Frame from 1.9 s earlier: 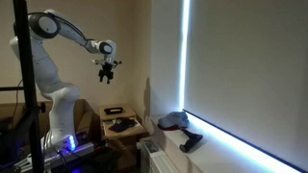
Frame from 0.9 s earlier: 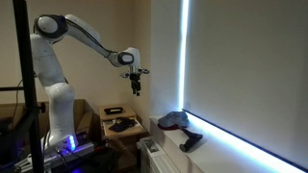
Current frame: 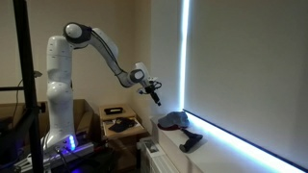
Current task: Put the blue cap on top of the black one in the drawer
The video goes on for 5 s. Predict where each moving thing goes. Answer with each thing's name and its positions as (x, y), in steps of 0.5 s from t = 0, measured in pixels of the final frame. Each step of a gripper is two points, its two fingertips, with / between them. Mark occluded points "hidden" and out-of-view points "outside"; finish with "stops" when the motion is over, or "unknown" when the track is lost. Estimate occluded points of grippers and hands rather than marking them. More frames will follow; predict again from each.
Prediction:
blue cap: (174, 120) (174, 120) (174, 120) (174, 120) (174, 120) (174, 120) (174, 120) (174, 120) (175, 120) (174, 117) (172, 113)
gripper: (160, 105)/(157, 103) (161, 109)/(159, 106) (160, 110)/(157, 105) (177, 118)/(174, 113) (171, 113)/(168, 109) (170, 114)/(168, 109) (171, 116)/(169, 111) (173, 117)/(171, 113) (172, 116)/(172, 115) (172, 115)/(172, 114) (168, 109)/(168, 109)

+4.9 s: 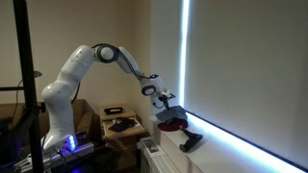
blue cap: (172, 113) (170, 112) (169, 109) (155, 112) (143, 120) (135, 116) (128, 112) (122, 111) (121, 108) (117, 107) (115, 109)
gripper: (169, 110)/(169, 109) (168, 108)/(168, 108) (168, 106)/(168, 106) (152, 106)/(152, 106) (141, 118)/(141, 117) (135, 107)/(135, 107) (131, 107)/(131, 107) (123, 107)/(123, 106) (127, 103)/(127, 103) (115, 100)/(115, 100) (118, 105)/(118, 104)

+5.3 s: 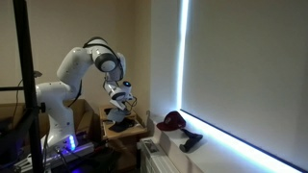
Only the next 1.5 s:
blue cap: (118, 115) (120, 119) (120, 122) (119, 124)
gripper: (119, 109)/(119, 109) (121, 114)/(120, 114) (122, 119)/(118, 117) (122, 114)/(117, 110)

